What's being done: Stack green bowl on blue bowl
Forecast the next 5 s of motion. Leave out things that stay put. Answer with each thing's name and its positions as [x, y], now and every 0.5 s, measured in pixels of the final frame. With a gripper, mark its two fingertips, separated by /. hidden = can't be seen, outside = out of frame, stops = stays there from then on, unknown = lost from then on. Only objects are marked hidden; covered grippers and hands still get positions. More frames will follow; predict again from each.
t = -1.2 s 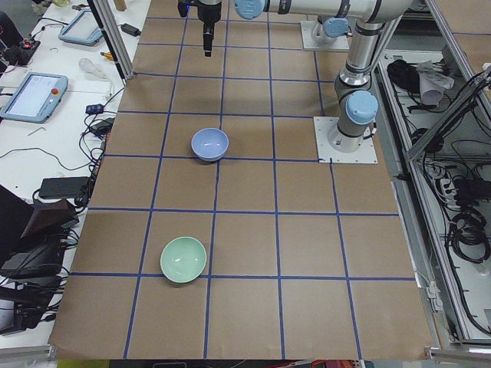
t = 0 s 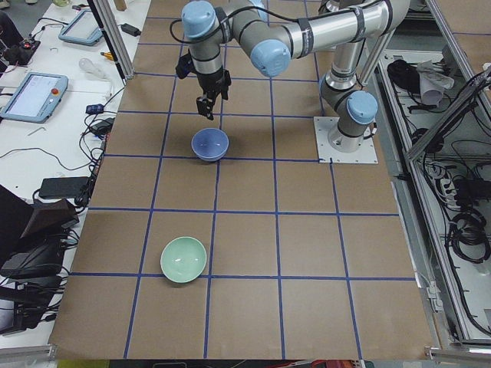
green bowl: [183, 260] [183, 260] [183, 260] [183, 260] [183, 260] [183, 260] [183, 261] [174, 234] [178, 193] [188, 154] [201, 133]
black robot gripper: [211, 120]/[226, 99] [204, 175]/[227, 161] [197, 230]/[228, 223] [192, 254]/[222, 253] [191, 264]/[216, 265] [196, 265]/[211, 266] [201, 265]/[205, 266] [195, 238]/[199, 239] [199, 196]/[202, 198] [207, 156]/[211, 157] [217, 135]/[221, 134]

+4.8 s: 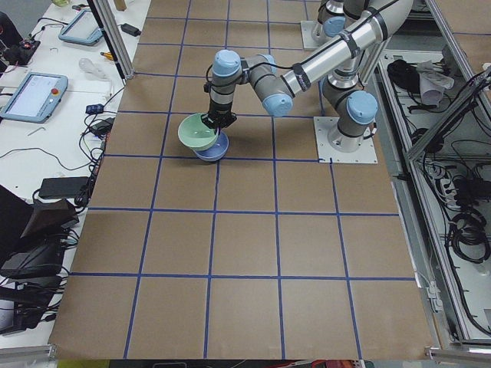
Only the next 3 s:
green bowl: [199, 132] [205, 136] [209, 141] stops
black robot gripper: [216, 133]/[219, 133] [221, 138]/[224, 137] [212, 134]/[228, 131] [213, 111]/[234, 101] [217, 89]/[234, 78] [222, 70]/[231, 61] [226, 54]/[228, 48]

